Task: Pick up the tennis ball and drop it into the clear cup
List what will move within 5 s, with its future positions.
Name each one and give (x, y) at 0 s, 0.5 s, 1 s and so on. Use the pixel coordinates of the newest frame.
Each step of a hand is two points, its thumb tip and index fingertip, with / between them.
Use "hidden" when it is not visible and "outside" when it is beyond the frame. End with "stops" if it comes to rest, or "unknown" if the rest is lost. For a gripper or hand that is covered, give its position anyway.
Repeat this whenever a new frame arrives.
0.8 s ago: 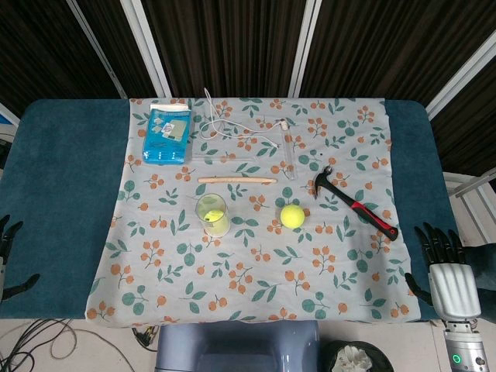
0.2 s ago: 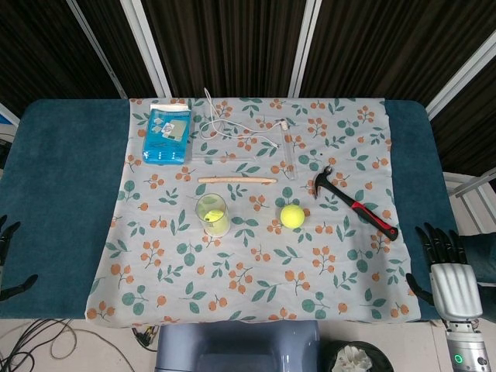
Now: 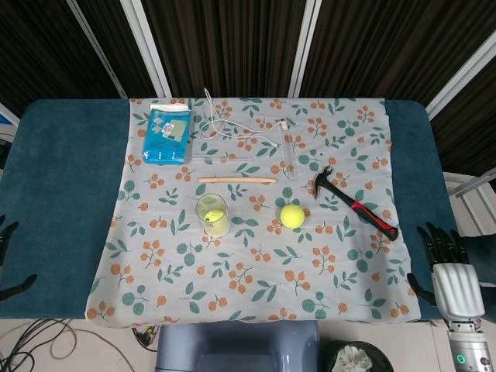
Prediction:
yellow tennis ball: (292, 216) (292, 216) (292, 216) (292, 216) (292, 216) (292, 216) (292, 216) (292, 214) (292, 205) (285, 188) (254, 186)
right robot hand: (408, 274)/(418, 227) (392, 282)/(396, 227) (339, 260)/(331, 207) (289, 247)/(283, 198) (281, 236)/(277, 188) (291, 232)/(288, 187) (290, 232)/(287, 195) (289, 227)/(288, 198) (289, 217)/(288, 192) (283, 203)/(279, 175) (254, 202)/(247, 171)

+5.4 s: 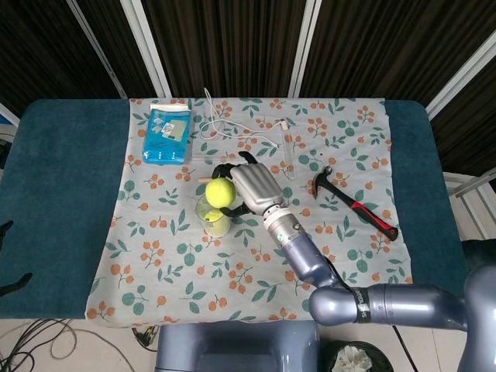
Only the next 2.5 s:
yellow tennis ball: (220, 192) (210, 201) (211, 208) (212, 213) stops
left robot hand: (31, 274)/(12, 222) (29, 274)/(9, 221) (25, 273)/(4, 221) stops
right robot hand: (221, 209)/(212, 177) (211, 217)/(202, 186) (217, 214)/(207, 179) (249, 195)/(240, 153) (322, 185)/(319, 138) (373, 203)/(373, 154)

